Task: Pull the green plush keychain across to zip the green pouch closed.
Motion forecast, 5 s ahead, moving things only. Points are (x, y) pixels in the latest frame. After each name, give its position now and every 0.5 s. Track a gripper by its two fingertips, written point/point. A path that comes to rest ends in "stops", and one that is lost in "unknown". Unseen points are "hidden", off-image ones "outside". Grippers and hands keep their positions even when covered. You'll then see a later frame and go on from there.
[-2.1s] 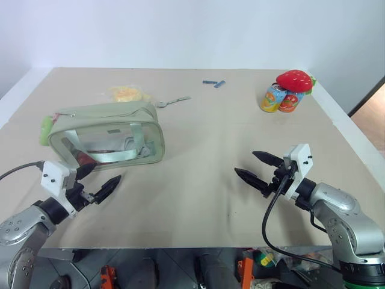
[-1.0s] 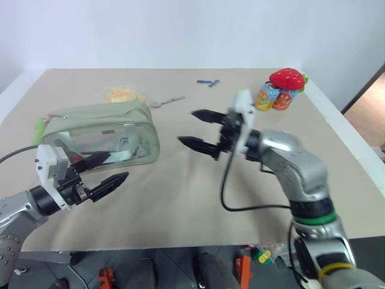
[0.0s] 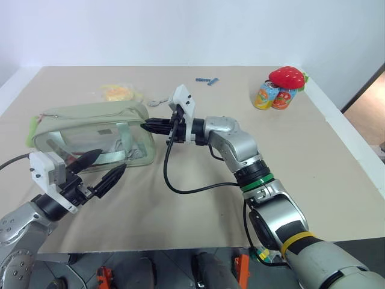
green zippered pouch: (94, 135) (137, 137) (191, 140) (197, 140) stops
green plush keychain: (34, 131) (78, 129) (135, 126) (144, 123) (144, 123) (144, 123) (144, 122) (144, 122) (148, 113) (172, 89) (184, 113)
left gripper: (102, 149)/(127, 164) (114, 148)/(136, 164) (124, 148)/(144, 164) (131, 144)/(149, 161) (147, 146)/(162, 169) (131, 133)/(148, 152) (122, 123)/(136, 133) (133, 122)/(139, 127) (143, 112)/(145, 114) (164, 83)/(166, 85) (170, 112)/(174, 117)
right gripper: (144, 121)/(140, 125) (189, 124)/(184, 129) (245, 133)/(239, 140) (248, 130)/(241, 144) (244, 128)/(237, 139) (242, 132)/(237, 137) (242, 132)/(237, 138) (242, 133)/(237, 139) stops

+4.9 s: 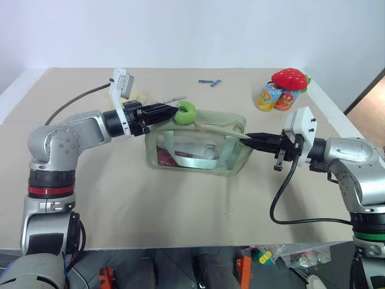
green zippered pouch: (199, 141) (199, 141) (199, 141) (201, 141) (204, 141) (207, 141) (207, 141) (208, 140) (214, 137) (214, 136) (211, 134)
green plush keychain: (185, 113) (182, 112) (180, 110) (183, 109) (186, 108) (189, 108) (190, 108) (193, 105) (209, 82) (233, 88) (274, 97)
left gripper: (177, 108)/(179, 110) (142, 129)/(156, 146) (156, 132)/(158, 134) (159, 132)/(160, 134) (162, 132)/(163, 134) (165, 132)/(167, 134) (166, 132)/(167, 134) (167, 133)/(169, 135) (171, 128)/(173, 130) (173, 127)/(174, 129) (170, 129)/(171, 131)
right gripper: (245, 134)/(239, 140) (245, 134)/(239, 140) (242, 128)/(235, 145) (223, 109)/(214, 134) (203, 107)/(196, 129) (183, 104)/(177, 125) (186, 102)/(178, 117) (188, 106)/(184, 112) (207, 81)/(202, 89) (233, 84)/(228, 90) (274, 93)/(269, 99)

